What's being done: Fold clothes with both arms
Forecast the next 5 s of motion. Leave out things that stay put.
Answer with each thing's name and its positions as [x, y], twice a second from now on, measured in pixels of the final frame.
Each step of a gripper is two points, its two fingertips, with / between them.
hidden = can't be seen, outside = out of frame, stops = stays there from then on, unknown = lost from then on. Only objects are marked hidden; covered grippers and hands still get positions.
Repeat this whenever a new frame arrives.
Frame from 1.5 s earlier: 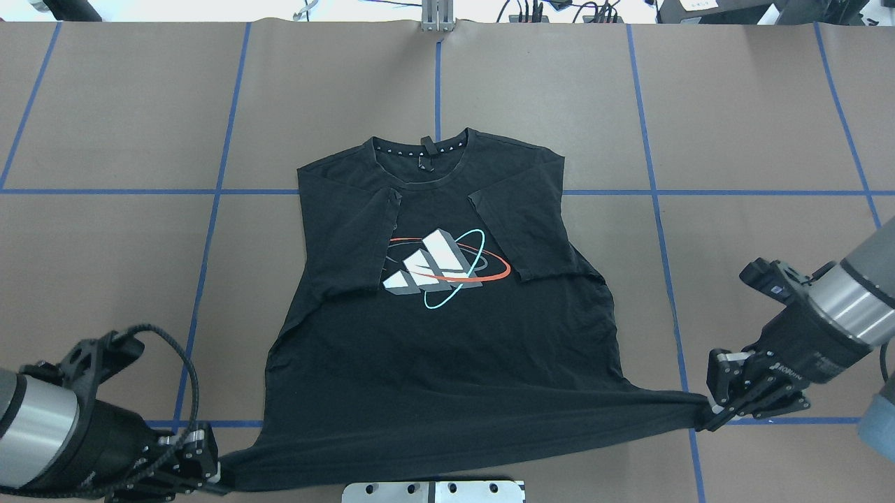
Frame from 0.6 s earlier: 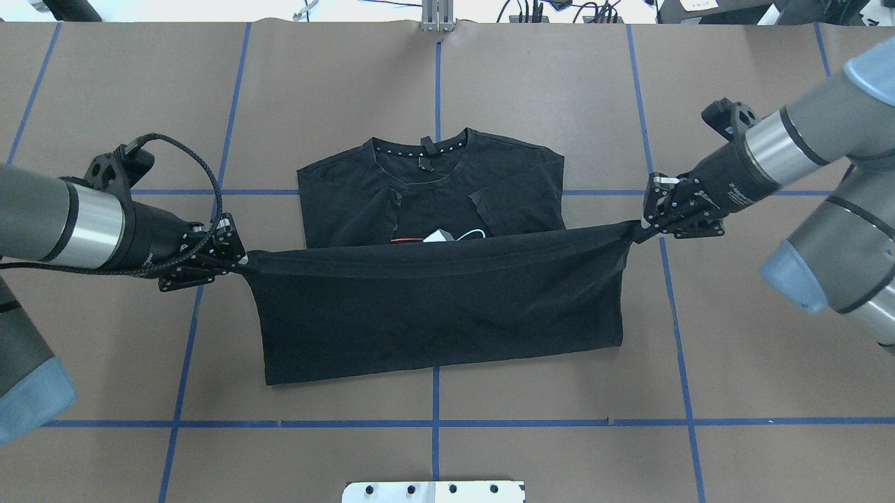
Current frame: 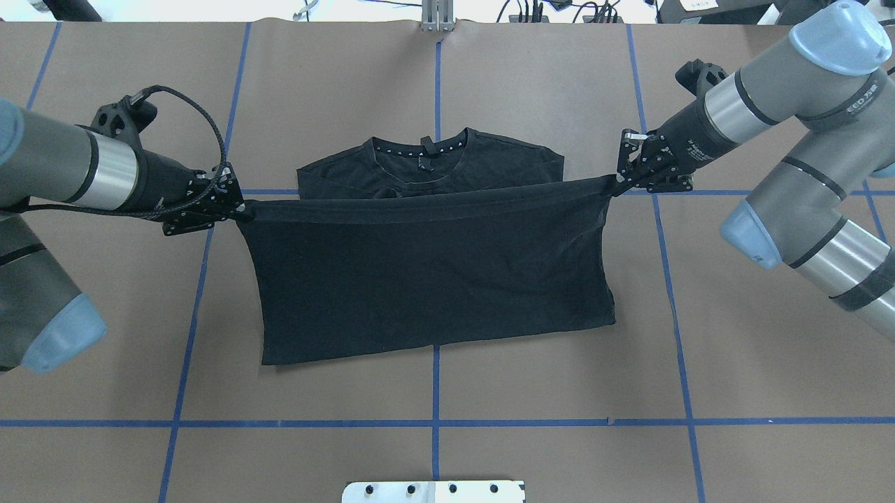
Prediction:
black T-shirt: [432, 251] [433, 246] [435, 240] [436, 234] stops
robot's left gripper: [251, 216]/[253, 215] [281, 196]/[282, 195] [272, 179]/[274, 178] [266, 169]/[268, 168] [265, 171]/[266, 170] [275, 165]/[276, 164] [277, 164]/[279, 163] [275, 166]/[284, 160] [257, 173]/[290, 147] [254, 166]/[292, 136] [256, 161]/[294, 130]
robot's right gripper: [611, 191]/[612, 191] [612, 166]/[613, 167] [599, 151]/[600, 152] [599, 148]/[600, 149] [597, 149]/[598, 150] [587, 142]/[588, 143] [581, 142]/[582, 143] [579, 141]/[581, 142] [576, 122]/[608, 144] [571, 153]/[613, 179] [573, 228]/[617, 249]

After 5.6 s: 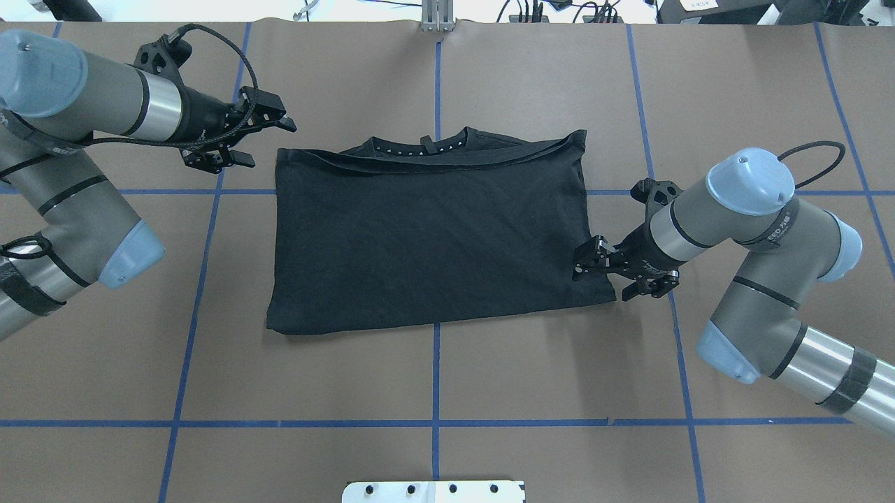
black T-shirt: [435, 232] [435, 232] [435, 232] [435, 232] [436, 249] [436, 266] [425, 303] [426, 329] stops
robot's left gripper: [256, 160]/[294, 128] [256, 160]/[294, 128] [254, 161]/[293, 129] [252, 163]/[290, 131] [251, 163]/[289, 131] [250, 161]/[289, 129] [251, 160]/[289, 128] [252, 162]/[290, 130] [250, 166]/[288, 134] [228, 204]/[267, 174] [231, 262]/[272, 237]
robot's right gripper: [576, 277]/[621, 295] [583, 283]/[628, 300] [588, 290]/[616, 301] [598, 297]/[601, 298] [597, 302]/[599, 302] [576, 356]/[579, 357] [517, 457]/[520, 457] [478, 500]/[488, 502] [470, 436]/[517, 453] [491, 307]/[542, 336] [508, 237]/[555, 269]

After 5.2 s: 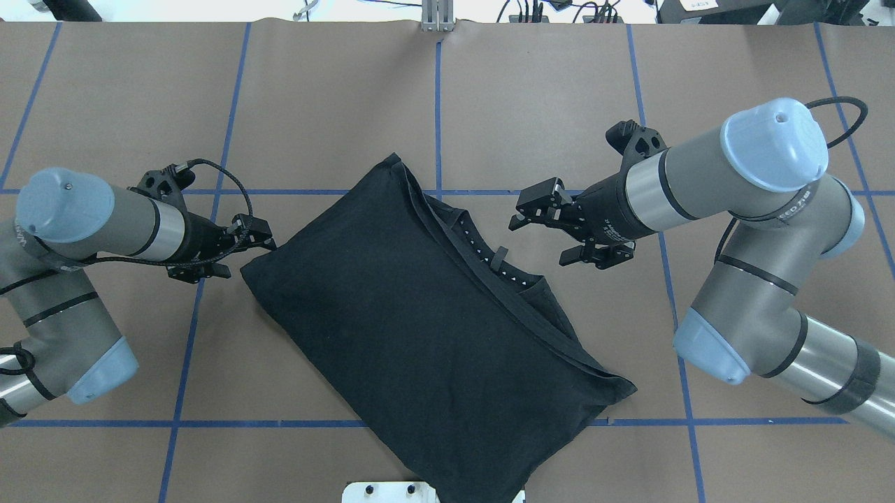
black T-shirt: [431, 334] [431, 334] [431, 334] [433, 334] [431, 317] [428, 300] [425, 279] [423, 262] stops
robot's left gripper: [232, 271]/[274, 247] [238, 288]/[281, 265] [247, 289]/[279, 273] [267, 282]/[268, 281] [268, 261]/[269, 261] [288, 190]/[289, 190] [321, 135]/[322, 134] [344, 110]/[344, 109] [343, 104]/[350, 100] [288, 87]/[328, 67] [243, 95]/[287, 76]
robot's right gripper: [513, 226]/[559, 258] [519, 214]/[564, 247] [520, 211]/[565, 244] [522, 212]/[567, 245] [524, 212]/[569, 245] [526, 212]/[571, 245] [533, 199]/[577, 234] [538, 192]/[582, 227] [539, 187]/[583, 222] [523, 216]/[569, 239] [506, 282]/[558, 285]

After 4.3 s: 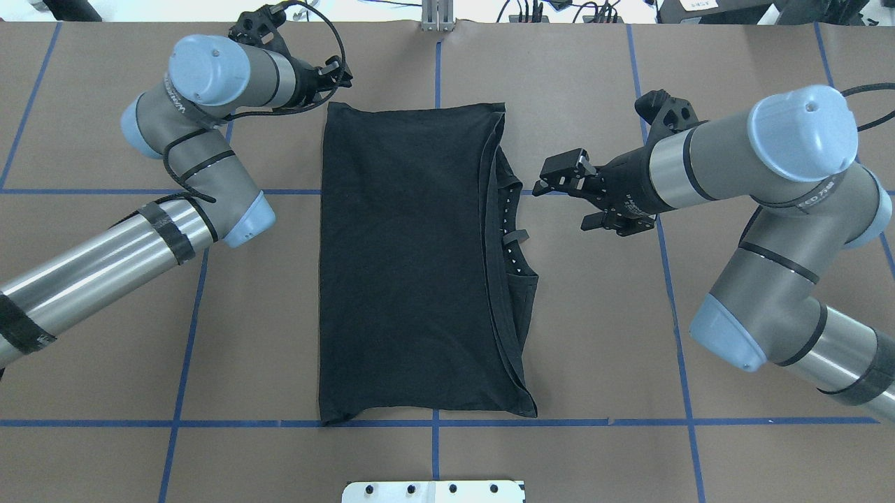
robot's left gripper: [319, 95]/[346, 80] [261, 89]/[303, 69] [224, 104]/[270, 87] [220, 111]/[266, 94] [220, 112]/[266, 95] stops
robot's right gripper: [535, 194]/[580, 224] [511, 251]/[561, 265] [500, 310]/[552, 303] [493, 342]/[542, 324] [496, 355]/[545, 335] [498, 361]/[547, 340] [497, 366]/[546, 345] [507, 359]/[555, 339] [529, 347]/[577, 327] [546, 329]/[595, 309] [523, 302]/[573, 284]

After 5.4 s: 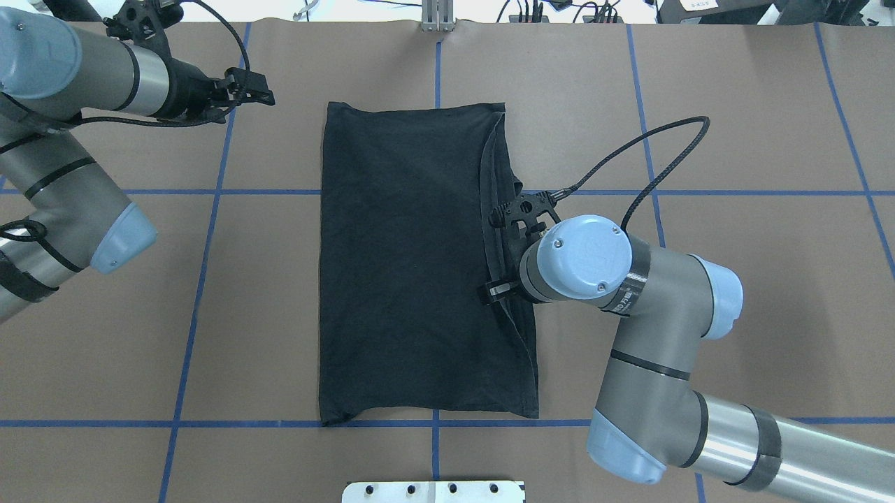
robot's right gripper: [497, 292]/[548, 274] [486, 291]/[535, 273] [490, 295]/[539, 277] [494, 299]/[542, 281] [503, 292]/[550, 275] [527, 277]/[575, 262] [540, 257]/[590, 245] [508, 229]/[560, 217] [472, 182]/[522, 171] [465, 154]/[511, 144] [473, 157]/[518, 145]

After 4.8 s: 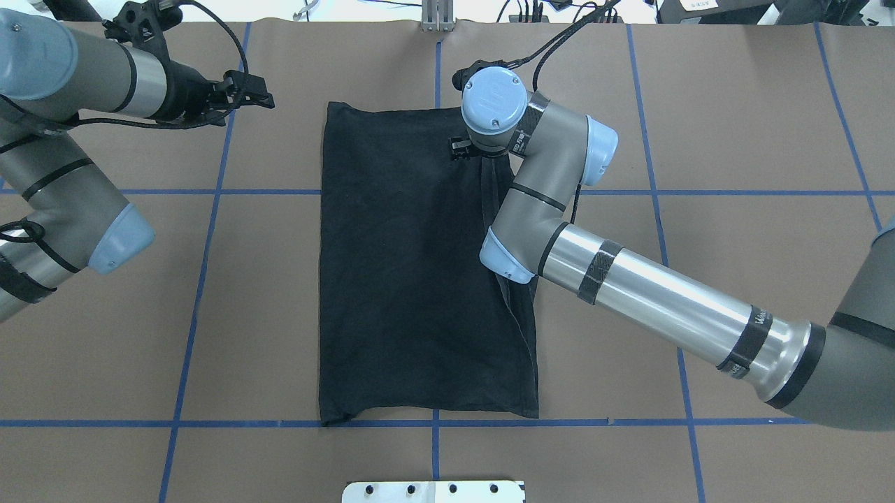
robot's left gripper: [227, 118]/[272, 102] [228, 117]/[273, 101] [228, 117]/[274, 101] [228, 117]/[274, 101] [230, 117]/[275, 101] [232, 147]/[276, 130] [254, 216]/[293, 190] [294, 318]/[334, 293] [308, 386]/[351, 362] [319, 412]/[362, 390] [326, 418]/[365, 399]
robot's right gripper: [470, 155]/[516, 144] [480, 162]/[525, 150] [502, 165]/[546, 152] [515, 171]/[559, 157] [504, 175]/[552, 162] [519, 196]/[570, 190] [533, 216]/[587, 225] [536, 245]/[587, 258] [533, 259]/[583, 271] stops

